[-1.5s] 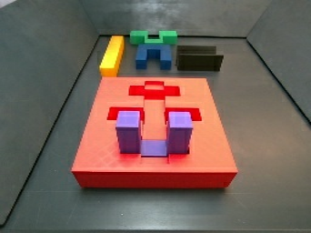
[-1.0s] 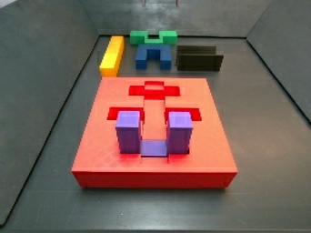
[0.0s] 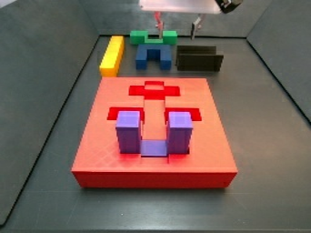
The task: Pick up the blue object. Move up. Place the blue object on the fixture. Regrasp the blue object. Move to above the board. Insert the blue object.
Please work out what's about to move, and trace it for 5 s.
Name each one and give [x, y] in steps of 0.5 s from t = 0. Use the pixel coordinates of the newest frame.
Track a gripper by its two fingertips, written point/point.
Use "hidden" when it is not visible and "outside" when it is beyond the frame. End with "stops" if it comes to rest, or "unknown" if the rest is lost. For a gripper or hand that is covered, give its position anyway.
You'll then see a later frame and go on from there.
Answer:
gripper: [192, 37]/[162, 36] [190, 46]/[161, 45] [193, 50]/[164, 48] [190, 53]/[161, 51] [184, 55]/[156, 53] [183, 58]/[154, 55] [180, 61]/[152, 59] [179, 63]/[151, 61] [177, 64]/[149, 61] [172, 63]/[155, 62] [169, 64]/[156, 63]

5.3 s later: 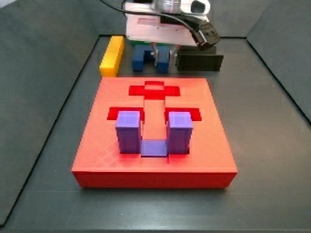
blue U-shaped block: [151, 58] [151, 51] [151, 44] [157, 38] [167, 33] [178, 28] [194, 27] [202, 33] [202, 36] [200, 40] [200, 47]
gripper: [169, 65]/[156, 64] [168, 64]/[156, 63] [172, 53]/[158, 52] [170, 48]/[157, 47] [181, 41]/[167, 40] [199, 27]/[185, 27] [216, 21]/[200, 23] [228, 26]/[213, 28] [225, 33]/[210, 35] [222, 34]/[208, 35] [223, 43]/[209, 43]

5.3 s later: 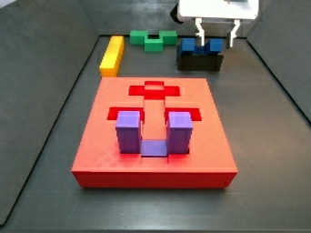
gripper: [229, 46]/[204, 46] [234, 42]/[203, 41] [239, 18]/[205, 16] [241, 20]/[207, 18] [250, 18]/[215, 18] [255, 15]/[219, 17] [249, 13]/[213, 16] [241, 26]/[208, 30] [242, 29]/[208, 32] [238, 33]/[206, 36] [232, 42]/[201, 45]

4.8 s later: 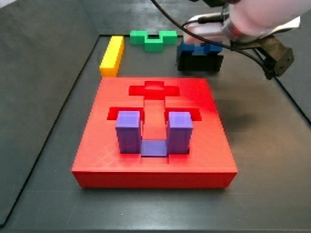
blue U-shaped block: [200, 49] [200, 49] [200, 49] [200, 49] [200, 49] [200, 49] [207, 22] hidden hidden hidden hidden
gripper: [234, 39]/[202, 42] [229, 47]/[199, 50] [228, 48]/[197, 51] [220, 47]/[206, 48] [220, 47]/[206, 48] [221, 47]/[207, 49] [229, 28]/[214, 29] outside outside outside outside

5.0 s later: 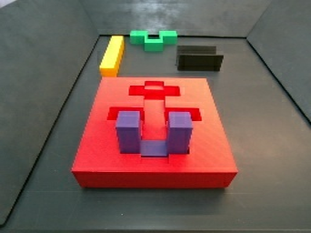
blue U-shaped block: hidden hidden [158, 1] [182, 22] [194, 39] [188, 49] [179, 57] [165, 60] [161, 63] [158, 65] [156, 67]
gripper: outside outside outside outside [230, 15]/[204, 17] [228, 35]/[204, 37] [218, 47]/[196, 48] [196, 48]/[174, 49] [190, 54]/[169, 55] [189, 54]/[168, 55] [187, 58]/[167, 59]

